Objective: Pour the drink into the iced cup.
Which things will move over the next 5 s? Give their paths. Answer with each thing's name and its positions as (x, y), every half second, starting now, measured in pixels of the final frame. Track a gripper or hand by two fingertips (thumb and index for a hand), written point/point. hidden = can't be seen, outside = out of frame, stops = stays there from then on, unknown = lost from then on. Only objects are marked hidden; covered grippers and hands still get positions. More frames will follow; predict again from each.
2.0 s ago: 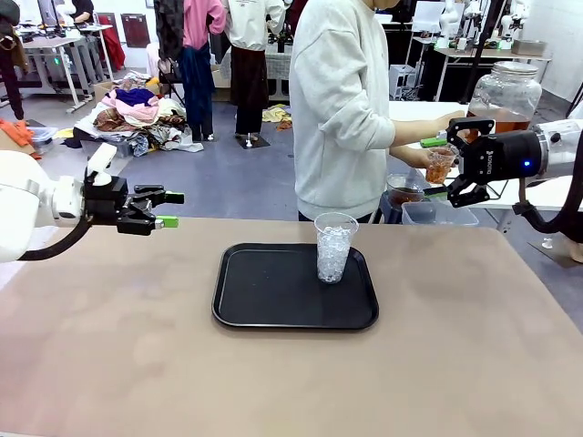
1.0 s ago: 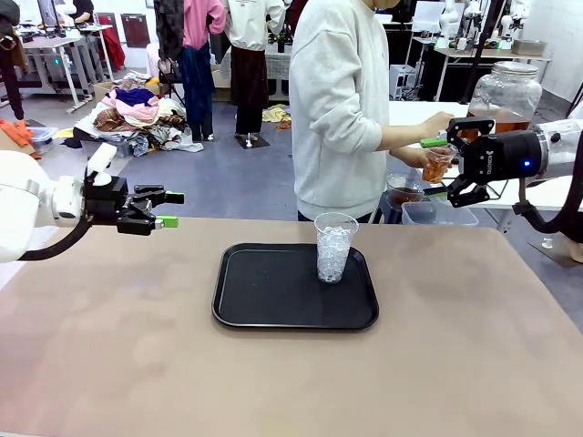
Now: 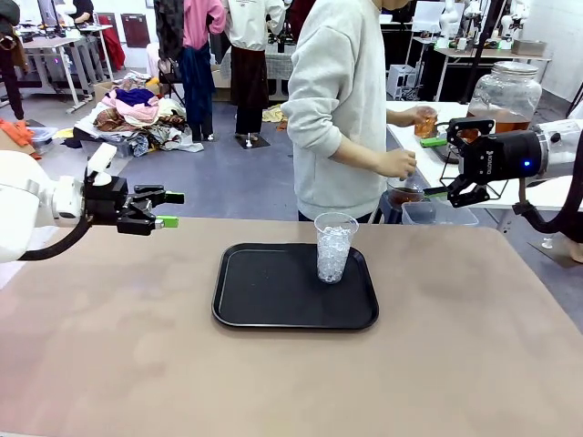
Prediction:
small clear cup of amber drink: (424, 123) (449, 124) (456, 125) stops
hand on the left: (413, 158)/(415, 163) (401, 172)/(402, 178) (395, 178)/(395, 187) (392, 181)/(391, 190) (386, 184)/(384, 193) (373, 189)/(370, 199) (337, 206)/(331, 217) (304, 212)/(297, 223) (272, 215)/(265, 226) (240, 218)/(232, 229) (242, 218)/(236, 229)
hand on the right: (421, 119)/(436, 115) (447, 118)/(460, 114) (450, 120)/(462, 116) (439, 101)/(444, 115) (400, 150)/(404, 158) (387, 171)/(392, 177) (375, 190)/(377, 196) (367, 193)/(366, 206) (359, 193)/(356, 213) (352, 192)/(346, 220) (347, 192)/(340, 220)

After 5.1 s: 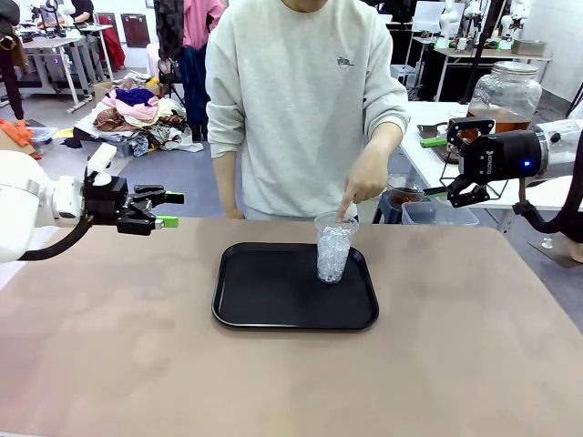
robot's right gripper: (423, 193)/(420, 146) (424, 191)/(421, 145) (422, 195)/(426, 167) (423, 201)/(430, 178) (420, 196)/(430, 180) (413, 202)/(426, 211) (402, 202)/(410, 217) (402, 203)/(410, 218) (391, 205)/(398, 226) (375, 220)/(383, 242) (369, 224)/(376, 246)

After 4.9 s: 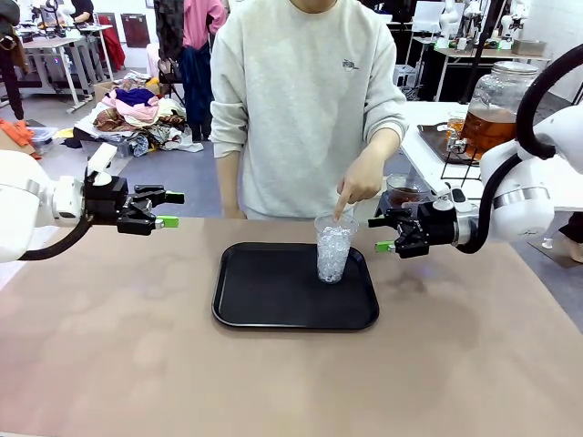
hand on the right: (338, 192)/(335, 221) (343, 186)/(337, 206) (356, 182)/(361, 187) (353, 218)/(358, 228) (354, 224)/(360, 233) stops
robot's right gripper: (369, 225)/(376, 246) (369, 225)/(376, 246) (366, 228)/(372, 249) (357, 234)/(363, 254) (351, 237)/(357, 258) (347, 237)/(354, 259) (344, 237)/(350, 258) (337, 239)/(342, 260) (331, 240)/(335, 261) (326, 239)/(328, 260) (323, 240)/(325, 258)

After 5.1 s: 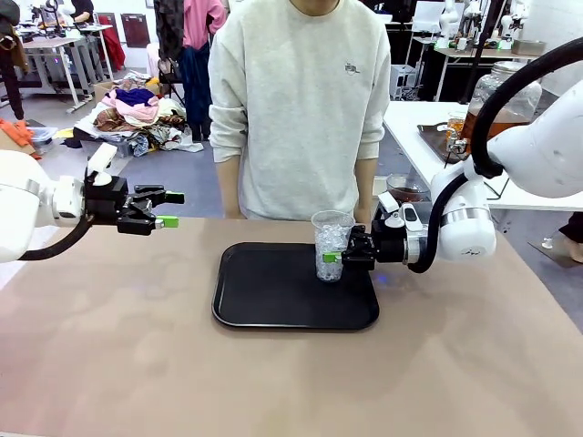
tall clear plastic cup with ice: (332, 246) (330, 246) (332, 223) (335, 191) (335, 185) stops
hand on the right: (355, 225)/(361, 234) (355, 225)/(361, 234) (357, 225)/(363, 234) (356, 225)/(362, 234) (354, 201)/(350, 206) (352, 171)/(336, 171) (349, 142)/(323, 135) (350, 146)/(319, 137) (351, 159)/(318, 147) (352, 171)/(317, 157) (352, 172)/(317, 159)
robot's right gripper: (322, 241)/(323, 257) (320, 242)/(322, 257) (321, 219)/(324, 235) (321, 183)/(325, 197) stops

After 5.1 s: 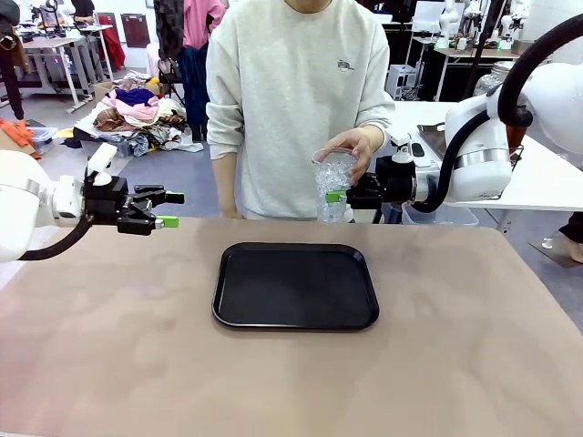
tall clear plastic cup with ice: (333, 185) (334, 184) (330, 179) (331, 179) (334, 180) (337, 181) (345, 166) (373, 158) (399, 159) (417, 162) (433, 167)
hand on the left: (242, 218)/(235, 229) (245, 218)/(238, 229) (246, 218)/(239, 229) (245, 218)/(238, 229) (244, 218)/(237, 229) (243, 218)/(237, 229) (252, 218)/(245, 229) (331, 188)/(329, 194) (413, 147)/(418, 150) (438, 138)/(444, 140) (460, 127)/(466, 126)
hand on the right: (352, 172)/(317, 158) (351, 170)/(319, 157) (346, 165)/(317, 151) (347, 164)/(318, 151) (349, 164)/(321, 151) (351, 164)/(323, 152) (361, 149)/(336, 136) (386, 144)/(377, 130) (403, 145)/(418, 133) (414, 150)/(431, 143) (427, 155)/(443, 150)
robot's right gripper: (321, 182)/(325, 196) (323, 181)/(328, 198) (342, 190)/(349, 208) (370, 204)/(377, 223) (387, 215)/(396, 237) stops

